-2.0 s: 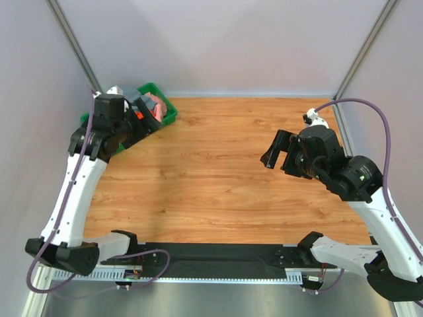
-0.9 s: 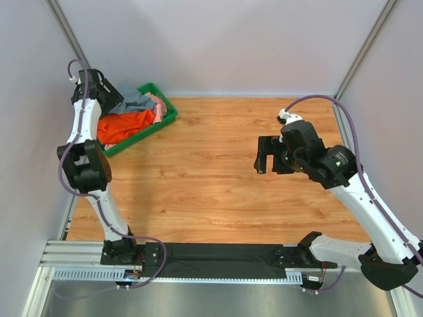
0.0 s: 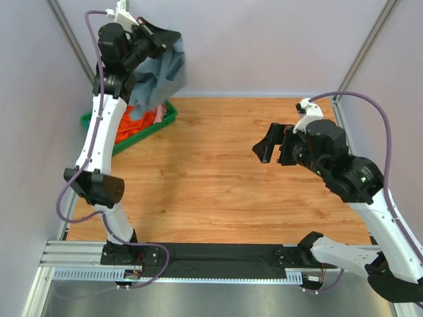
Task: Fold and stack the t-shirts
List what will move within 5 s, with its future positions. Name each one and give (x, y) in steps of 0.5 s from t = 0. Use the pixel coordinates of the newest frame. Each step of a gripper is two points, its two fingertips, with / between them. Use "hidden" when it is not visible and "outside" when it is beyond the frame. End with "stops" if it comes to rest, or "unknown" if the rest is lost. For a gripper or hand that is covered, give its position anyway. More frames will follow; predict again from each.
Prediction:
grey-blue t-shirt: (157, 76) (246, 176) (258, 192) (258, 192) (258, 192) (258, 192) (258, 192) (258, 183) (259, 174) (260, 167) (261, 166)
robot's left gripper: (178, 33)/(178, 33) (201, 162)/(206, 159) (188, 187)/(200, 181) (189, 193)/(200, 189) (204, 141)/(204, 141) (201, 172)/(215, 170) (199, 190)/(200, 190) (200, 127)/(207, 126) (214, 179)/(225, 178) (221, 196)/(227, 195) (208, 159)/(208, 159)
robot's right gripper: (254, 147)/(279, 147) (256, 148)/(281, 152) (282, 149)/(299, 157) (308, 175)/(321, 185) (310, 179)/(322, 189) (309, 182)/(321, 192) (316, 185)/(317, 185) (326, 180)/(326, 180) (320, 183)/(320, 183) (317, 183)/(318, 183) (324, 181)/(324, 181)

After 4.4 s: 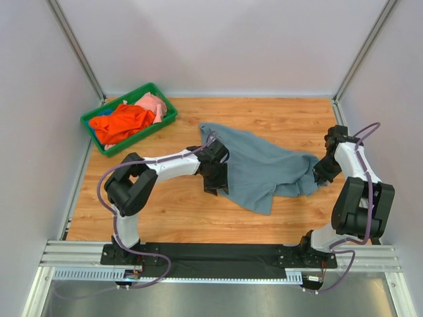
grey-blue t-shirt: (259, 167) (262, 166) (256, 165) (252, 163) (248, 164) (241, 171) stops
robot's left gripper: (218, 194)/(228, 193) (215, 171)/(215, 171) (185, 165)/(185, 165) (178, 157)/(178, 157) (169, 147)/(169, 147) (164, 164)/(164, 164) (168, 153)/(173, 152) (163, 159)/(173, 157) (164, 164)/(173, 162) (164, 166)/(174, 163) (163, 185)/(172, 181)
robot's right gripper: (318, 183)/(318, 183) (322, 182)/(322, 182) (328, 183)/(329, 183) (337, 175)/(337, 175) (346, 136)/(346, 136) (336, 165)/(337, 166) (317, 150)/(326, 154) (314, 163)/(318, 167) (316, 159)/(318, 164) (316, 163)/(319, 167) (316, 166)/(316, 166)

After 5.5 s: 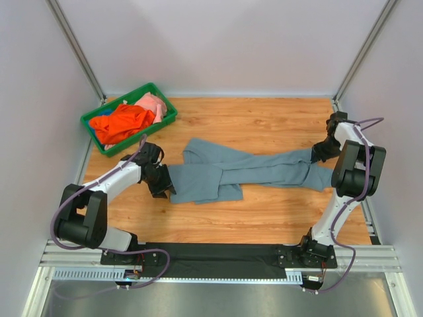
robot's left gripper: (167, 197)/(175, 193) (172, 202)/(179, 199) (176, 199)/(176, 199) (172, 135)/(172, 135) (160, 165)/(160, 165) (160, 184)/(160, 184) stops
robot's right gripper: (313, 163)/(313, 163) (313, 162)/(313, 162) (314, 162)/(314, 162) (332, 141)/(332, 141) (322, 180)/(323, 181) (320, 186)/(320, 187) (318, 190)/(321, 193) (314, 201)/(318, 206) (318, 199)/(318, 200) (318, 197)/(320, 199) (317, 196)/(319, 198)

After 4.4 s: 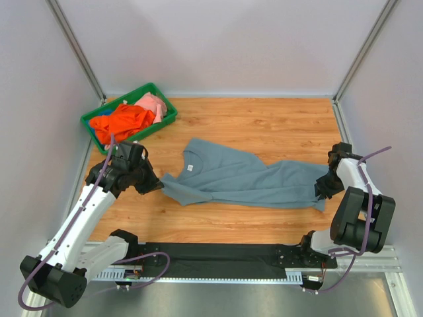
grey-blue t-shirt: (244, 178) (244, 178) (244, 178) (244, 177) (244, 171) (235, 180) (238, 141) (245, 87) (247, 139) (258, 129) (256, 108)
robot's left gripper: (163, 185)/(163, 185) (163, 185)/(163, 185) (162, 185)/(162, 185) (161, 183)/(161, 183) (154, 145)/(154, 145) (130, 146)/(130, 146) (164, 56)/(164, 56) (113, 37)/(113, 37) (146, 107)/(146, 107) (154, 74)/(154, 74) (158, 23)/(158, 23)
robot's right gripper: (318, 197)/(320, 199) (318, 196)/(319, 198) (316, 196)/(318, 199) (317, 199)/(317, 199) (353, 146)/(353, 146) (355, 150)/(355, 150) (348, 76)/(348, 76) (391, 51)/(391, 51) (384, 122)/(384, 122) (372, 96)/(372, 96) (406, 27)/(406, 27)

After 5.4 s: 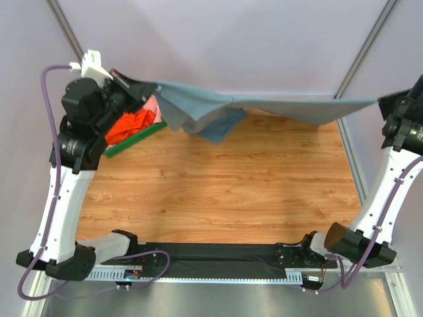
grey-blue t-shirt: (241, 111) (260, 165) (264, 142) (270, 74) (250, 100) (247, 140) (251, 155) (258, 159) (259, 159) (257, 158) (246, 163)
robot's left gripper: (155, 83)/(155, 83) (163, 180)/(163, 180) (169, 119)/(169, 119) (148, 4)/(148, 4) (148, 65)/(148, 65) (157, 159)/(157, 159) (164, 185)/(164, 185) (180, 177)/(180, 177) (190, 157)/(190, 157) (183, 169)/(183, 169) (170, 172)/(170, 172)
robot's right gripper: (387, 99)/(387, 99) (368, 183)/(368, 183) (352, 116)/(352, 116) outside (379, 83)/(379, 83) (351, 174)/(351, 174) (356, 189)/(356, 189) (370, 195)/(370, 195) (345, 183)/(345, 183) (341, 180)/(341, 180) (341, 183)/(341, 183)

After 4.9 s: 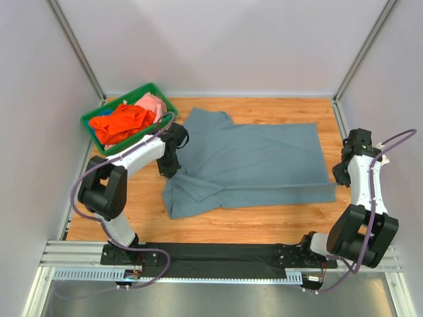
robot's left gripper: (169, 177)/(169, 177) (178, 154)/(178, 154) (183, 147)/(183, 147) (175, 143)/(187, 142) (172, 189)/(181, 187) (163, 206)/(169, 205) (154, 197)/(161, 196) (180, 169)/(189, 165) (193, 173)/(200, 169) (196, 179)/(202, 175) (198, 180)/(200, 179)
robot's right gripper: (340, 184)/(340, 184) (333, 174)/(333, 174) (329, 166)/(329, 166) (326, 157)/(331, 161) (321, 182)/(326, 187) (324, 189)/(328, 193) (324, 193)/(328, 197) (313, 170)/(319, 174) (299, 169)/(304, 173) stops

